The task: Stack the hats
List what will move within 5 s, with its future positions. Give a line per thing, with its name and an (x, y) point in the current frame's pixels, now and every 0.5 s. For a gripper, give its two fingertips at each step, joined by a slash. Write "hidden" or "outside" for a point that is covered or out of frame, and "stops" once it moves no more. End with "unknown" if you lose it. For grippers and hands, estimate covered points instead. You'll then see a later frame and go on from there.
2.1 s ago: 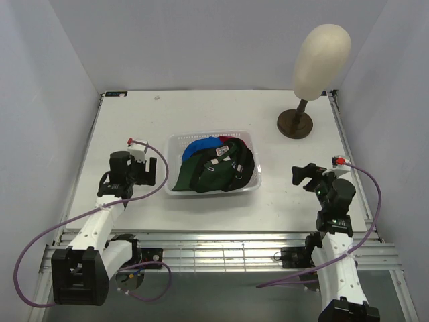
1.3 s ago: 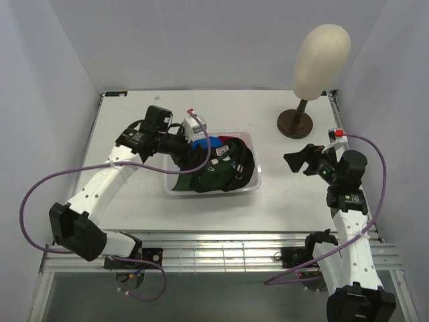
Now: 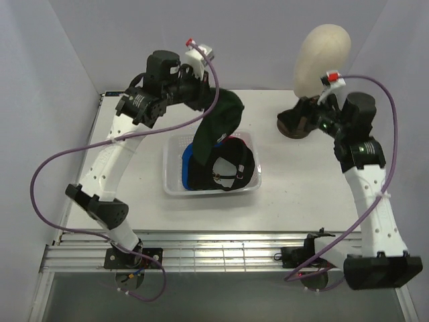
green baseball cap: (217, 123) (206, 68) (201, 62) (200, 61) (199, 60) (202, 54) (216, 44) (282, 17) (369, 11) (332, 30) (324, 44)
robot's left gripper: (215, 99)/(215, 99) (190, 40)/(190, 40) (194, 34)/(194, 34) (199, 34)/(199, 34) (200, 33)/(200, 33) (201, 32)/(201, 32) (184, 31)/(202, 30) (160, 19)/(187, 25) (160, 23)/(185, 29) (161, 30)/(185, 35) (163, 34)/(187, 38)
robot's right gripper: (277, 114)/(295, 109) (234, 125)/(251, 111) (200, 116)/(220, 103) (197, 100)/(217, 91) (205, 95)/(220, 89) (207, 88)/(208, 88) (233, 66)/(234, 66) (294, 43)/(295, 43) (362, 28)/(363, 27) (328, 50)/(328, 49) (320, 63)/(320, 62)

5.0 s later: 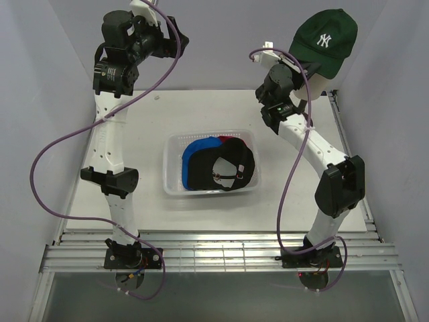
green baseball cap: (324, 44) (318, 52) (315, 57) stops
black baseball cap: (221, 165) (221, 165) (221, 165) (221, 165) (221, 165) (221, 165) (221, 165) (221, 165) (221, 165) (225, 157) (229, 145)
robot's left gripper: (163, 34)/(187, 38) (164, 37)/(187, 41) (167, 39)/(189, 43) (167, 40)/(189, 44) (170, 46)/(191, 49) (172, 52)/(193, 55) (181, 102)/(195, 106) (185, 156)/(192, 163) (190, 158)/(196, 164) (196, 160)/(196, 160) (195, 133)/(195, 133)
robot's right gripper: (318, 64)/(319, 63) (313, 78)/(313, 78) (314, 84)/(314, 84) (308, 91)/(313, 77) (272, 114)/(292, 95) (297, 100)/(322, 97) (259, 137)/(277, 133) (248, 160)/(267, 158) (249, 161)/(267, 159) (250, 161)/(269, 158) (248, 125)/(266, 110)

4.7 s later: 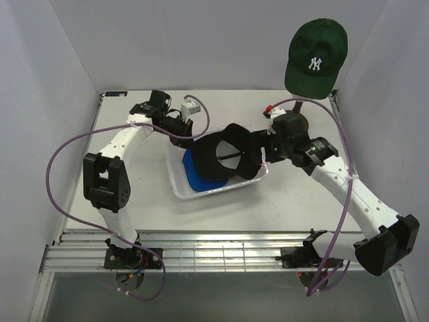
black baseball cap: (227, 153) (230, 140) (232, 137) (232, 131) (230, 123) (228, 114) (224, 110) (221, 115) (222, 114) (223, 111) (253, 11)
robot's left gripper: (195, 149)/(195, 149) (197, 129)/(197, 129) (197, 125)/(197, 125) (200, 121)/(200, 121) (196, 105)/(204, 121) (191, 89)/(200, 103) (202, 97)/(202, 97) (206, 104)/(206, 104) (210, 106)/(210, 106) (210, 98)/(211, 100) (194, 69)/(212, 91)
robot's right gripper: (252, 156)/(270, 152) (231, 115)/(244, 91) (218, 111)/(222, 92) (213, 122)/(217, 109) (218, 120)/(218, 119) (230, 86)/(231, 85) (225, 91)/(231, 80) (227, 93)/(242, 75) (226, 104)/(232, 97) (229, 92)/(229, 91) (246, 24)/(247, 23)

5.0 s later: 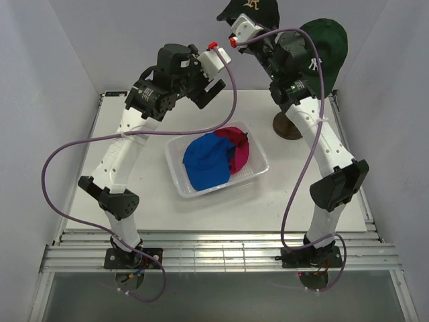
black baseball cap: (253, 11) (297, 8) (328, 8) (322, 25) (321, 35) (320, 39) (319, 43) (316, 52) (315, 56) stops
robot's left gripper: (194, 70)/(211, 92) (191, 74)/(208, 95) (194, 77)/(211, 98) (195, 85)/(211, 105) (195, 85)/(211, 105) (195, 85)/(211, 105) (194, 84)/(210, 105) (194, 84)/(210, 105) (195, 84)/(210, 105) (199, 84)/(215, 104) (218, 91)/(231, 108)
robot's right gripper: (247, 19)/(248, 19) outside (316, 19)/(317, 18) (314, 45)/(314, 44) (314, 60)/(314, 60) (312, 66)/(317, 58) (310, 75)/(322, 56) (308, 85)/(322, 63) (307, 79)/(324, 57) (320, 45)/(337, 42) (333, 9)/(338, 13)

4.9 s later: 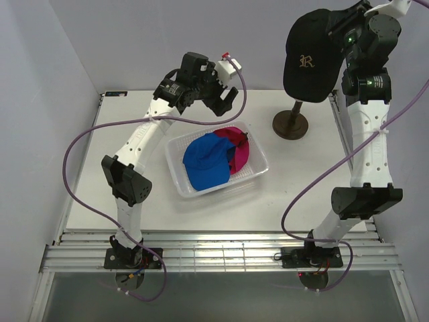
robot's left gripper: (217, 90)/(231, 107) (219, 92)/(232, 109) (219, 93)/(232, 110) (218, 94)/(231, 111) (239, 93)/(247, 105) (255, 99)/(262, 112) (261, 97)/(268, 110) (264, 97)/(271, 111) (265, 98)/(272, 111) (266, 96)/(273, 110) (267, 95)/(274, 108)
robot's right gripper: (331, 13)/(337, 16) (331, 6)/(337, 11) (339, 26)/(343, 30) (344, 27)/(351, 34) (328, 73)/(345, 81) (312, 119)/(322, 125) (340, 114)/(345, 120) (330, 101)/(332, 103) (333, 96)/(334, 97) (328, 90)/(329, 92) (326, 90)/(326, 92)

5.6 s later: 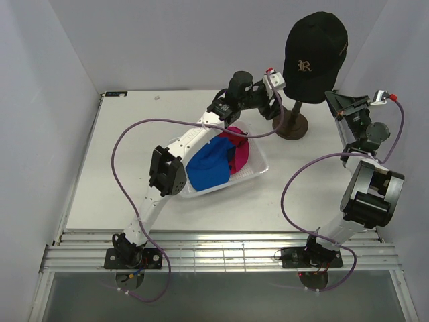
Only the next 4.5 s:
robot's left gripper: (280, 96)/(286, 110) (279, 93)/(287, 107) (279, 93)/(287, 107) (279, 91)/(287, 105) (279, 92)/(286, 106) (257, 90)/(266, 103) (196, 96)/(208, 105) (194, 105)/(205, 113) stops
robot's right gripper: (327, 91)/(326, 92) (330, 91)/(330, 92) (334, 93)/(334, 94) (336, 93)/(334, 96) (346, 94)/(343, 103) (342, 106)/(354, 115) (313, 22)/(333, 22) (307, 25)/(324, 24) (328, 26)/(335, 25) (322, 27)/(343, 27)

